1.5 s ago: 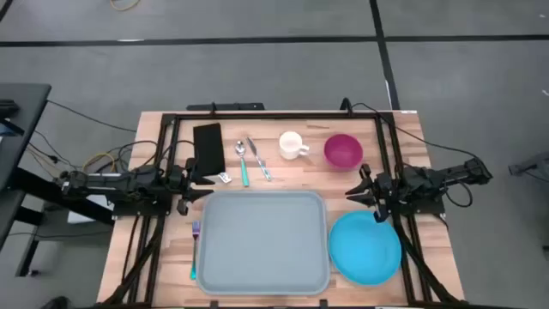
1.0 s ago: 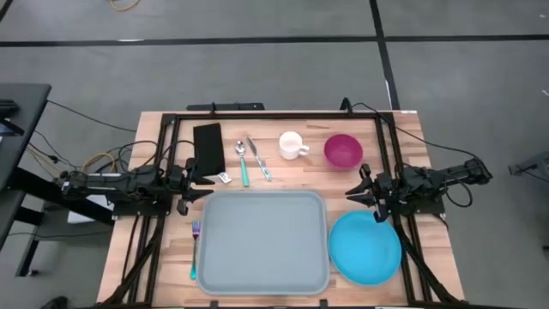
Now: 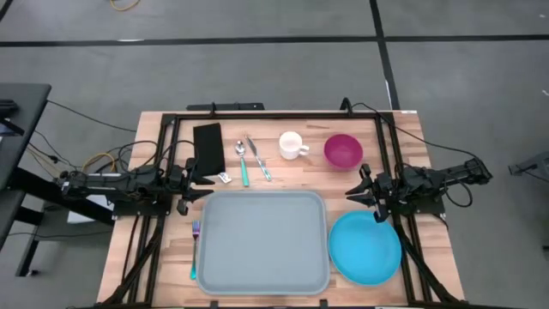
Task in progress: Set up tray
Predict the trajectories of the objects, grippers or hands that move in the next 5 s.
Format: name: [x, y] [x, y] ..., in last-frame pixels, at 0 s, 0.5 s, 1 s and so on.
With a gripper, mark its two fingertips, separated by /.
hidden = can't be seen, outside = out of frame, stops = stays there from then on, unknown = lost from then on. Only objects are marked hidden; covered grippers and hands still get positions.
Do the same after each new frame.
robot's right gripper: [346, 197]/[345, 194] [346, 197]/[345, 194] [346, 197]/[345, 194] [360, 178]/[358, 176] [364, 145]/[363, 144] [332, 139]/[333, 137] [312, 138]/[314, 136] [292, 152]/[293, 150] [288, 154]/[288, 150] [289, 150]/[289, 145] [289, 155]/[289, 150]

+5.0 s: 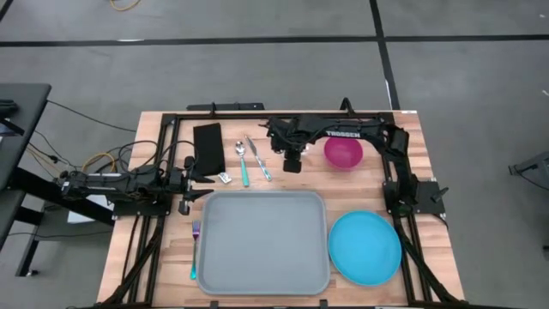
white cup: [293, 145] [298, 149] [303, 154] hidden hidden hidden hidden [309, 201] stops
robot's right gripper: [289, 155]/[289, 150] [290, 152]/[290, 152] [298, 161]/[298, 161] [303, 206]/[303, 206] [307, 211]/[307, 211] [305, 210]/[305, 209] [303, 211]/[304, 206] [290, 210]/[291, 204] [316, 201]/[317, 195] [344, 213]/[345, 208] [357, 225]/[358, 220]

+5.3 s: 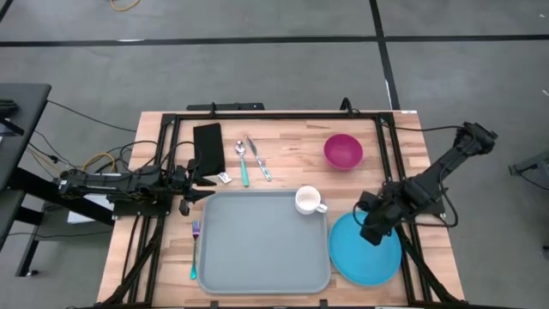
robot's right gripper: [363, 226]/[365, 222] [371, 229]/[374, 226] [376, 225]/[380, 222] [357, 255]/[359, 251] [338, 270]/[340, 264] [334, 271]/[339, 264] [344, 273]/[348, 266] [345, 277]/[349, 270] [341, 281]/[345, 274] [344, 274]/[347, 268] [346, 272]/[346, 271]

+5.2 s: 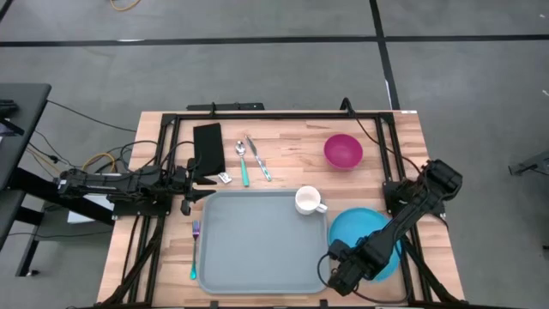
blue plate: [364, 245] [345, 251] [340, 247] [338, 252] [323, 251] [304, 250] [289, 245] [286, 243] [286, 245] stops
robot's right gripper: [345, 272]/[345, 271] [325, 272]/[325, 272] [322, 273]/[322, 272] [321, 278]/[321, 278] [309, 276]/[309, 276] [286, 278]/[286, 278] [277, 277]/[277, 277] [272, 277]/[272, 276] [272, 280]/[273, 277] [274, 286]/[276, 281] [258, 281]/[261, 268]

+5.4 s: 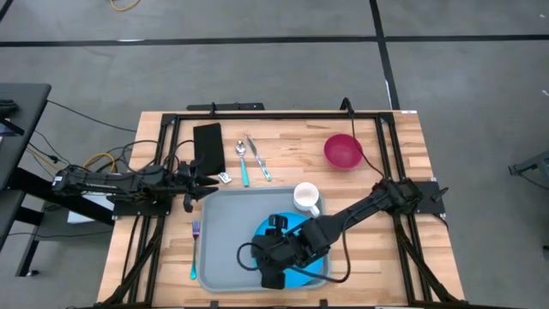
robot's left gripper: [219, 182]/[218, 188] [219, 181]/[218, 187] [219, 181]/[218, 187] [219, 181]/[218, 186] [219, 177]/[218, 182] [218, 176]/[218, 180] stops
robot's right gripper: [260, 259]/[261, 246] [263, 255]/[262, 240] [290, 227]/[288, 211] [326, 197]/[320, 181] [356, 169]/[352, 153] [375, 163]/[370, 148] [356, 139]/[360, 133] [340, 154]/[346, 151] [335, 166]/[339, 163] [338, 170]/[341, 165] [337, 171]/[340, 167]

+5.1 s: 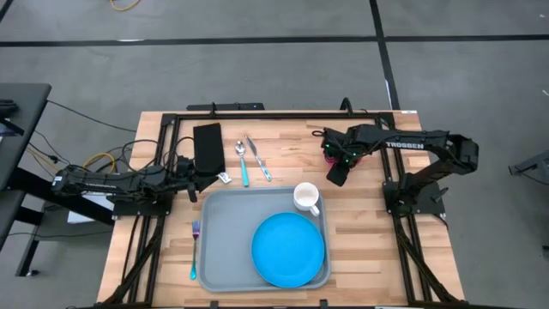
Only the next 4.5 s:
magenta bowl: [343, 152] [343, 152] [343, 152] [343, 152] [342, 151] [343, 152] [347, 151] [342, 144] [324, 159] [299, 190]
robot's right gripper: [337, 171]/[339, 167] [338, 168]/[338, 168] [337, 168]/[338, 167] [336, 170]/[340, 163] [334, 170]/[337, 163] [335, 169]/[337, 166] [337, 168]/[337, 167] [337, 158]/[337, 158] [326, 170]/[326, 170] [309, 215]/[309, 215]

